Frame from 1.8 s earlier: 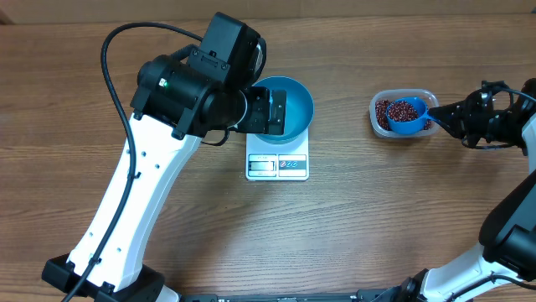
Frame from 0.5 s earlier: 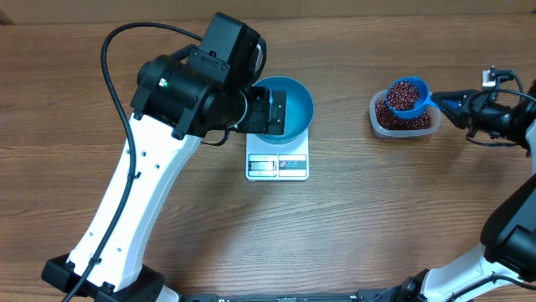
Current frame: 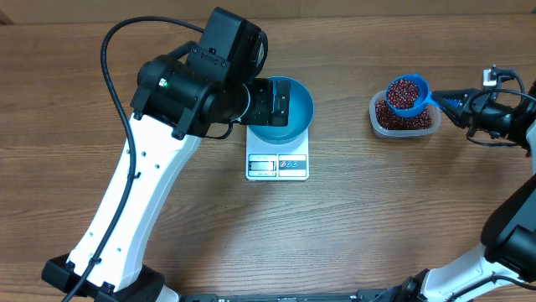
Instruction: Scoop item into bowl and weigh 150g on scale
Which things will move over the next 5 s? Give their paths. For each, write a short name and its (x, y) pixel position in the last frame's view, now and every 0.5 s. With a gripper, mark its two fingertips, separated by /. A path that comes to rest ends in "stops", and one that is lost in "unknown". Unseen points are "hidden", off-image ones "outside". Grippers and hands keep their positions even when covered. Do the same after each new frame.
robot's left gripper: (237, 106)/(287, 107) (261, 118)/(261, 118) (298, 171)/(298, 172) (304, 163)/(304, 163) (301, 168)/(301, 168) (289, 165)/(289, 165) (290, 166)/(291, 166) (291, 165)/(291, 165) (286, 160)/(286, 160) stops

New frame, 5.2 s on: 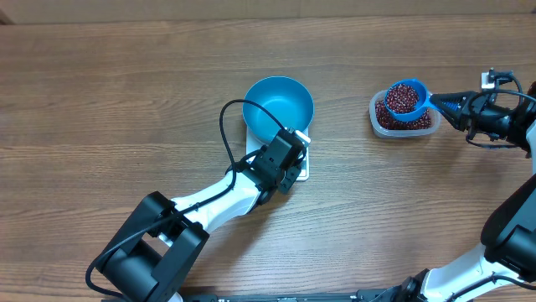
robot's left gripper: (283, 162)/(284, 162) (284, 162)/(284, 162) (284, 161)/(284, 161) (285, 161)/(285, 161) (284, 162)/(284, 162) (283, 163)/(283, 163) (280, 158)/(280, 158) (263, 152)/(296, 178) (258, 153)/(292, 180) (245, 154)/(282, 182) (245, 157)/(282, 183)

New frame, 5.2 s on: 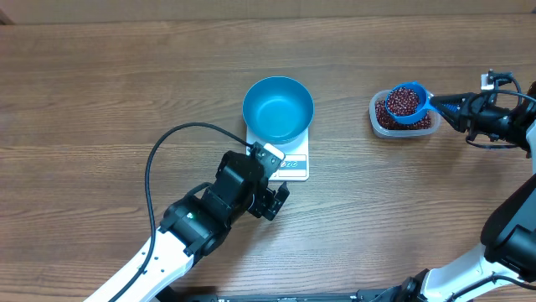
blue plastic scoop: (411, 102) (411, 103) (411, 103) (411, 103) (411, 103) (406, 99) (378, 88) (334, 85) (299, 91) (286, 97) (289, 97)
robot's left gripper: (247, 160)/(283, 185) (240, 173)/(275, 198) (239, 172)/(274, 197) (235, 169)/(270, 193) stops
robot's right gripper: (431, 102)/(431, 102) (431, 102)/(431, 102) (431, 102)/(431, 102) (431, 102)/(431, 103) (430, 103)/(430, 103) (430, 100)/(430, 100) (399, 76)/(399, 76) (341, 83)/(341, 84) (313, 82)/(313, 82) (298, 89)/(298, 89) (295, 89)/(295, 89)

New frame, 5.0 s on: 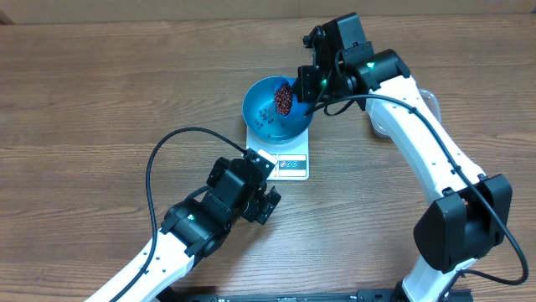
robot's right gripper: (295, 89)/(295, 89) (291, 95)/(291, 95) (286, 99)/(286, 99) (285, 101)/(285, 101) (289, 99)/(289, 99) (284, 100)/(284, 100) (288, 99)/(288, 99) (288, 99)/(288, 99) (309, 71)/(310, 71) (423, 59)/(424, 59) (416, 75)/(416, 75)

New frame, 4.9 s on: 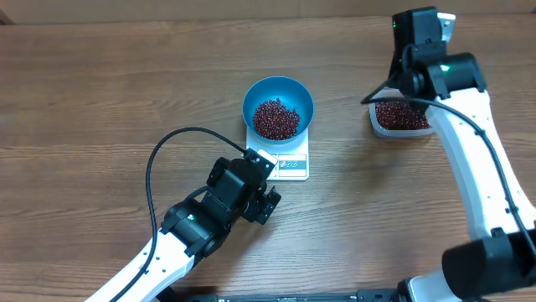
blue plastic scoop: hidden (408, 106) hidden hidden hidden hidden (399, 116) (397, 116) stops
robot's right gripper: (421, 72)/(421, 72) (412, 93)/(412, 93) (410, 98)/(410, 98) (410, 95)/(410, 95) (409, 103)/(409, 103) (407, 107)/(407, 107) (401, 108)/(401, 108) (396, 112)/(396, 112) (388, 113)/(388, 113) (379, 109)/(379, 109) (387, 105)/(387, 105)

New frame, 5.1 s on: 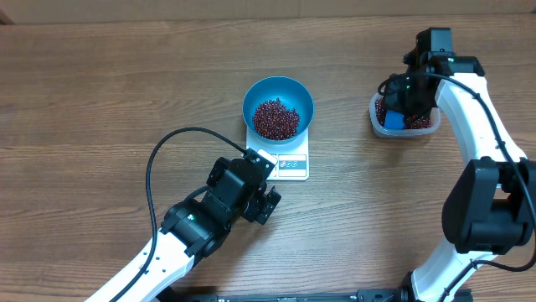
blue plastic scoop: (395, 114) (401, 112) (406, 110) (409, 108) (412, 106) (402, 90) (355, 82) (307, 90) (285, 98) (287, 100) hidden
robot's right gripper: (388, 105)/(388, 105) (400, 102)/(400, 102) (407, 101)/(407, 101) (416, 101)/(416, 101) (428, 98)/(428, 98) (426, 85)/(426, 85) (375, 76)/(375, 76) (322, 76)/(322, 76) (296, 90)/(296, 90) (290, 93)/(290, 93) (283, 96)/(283, 96)

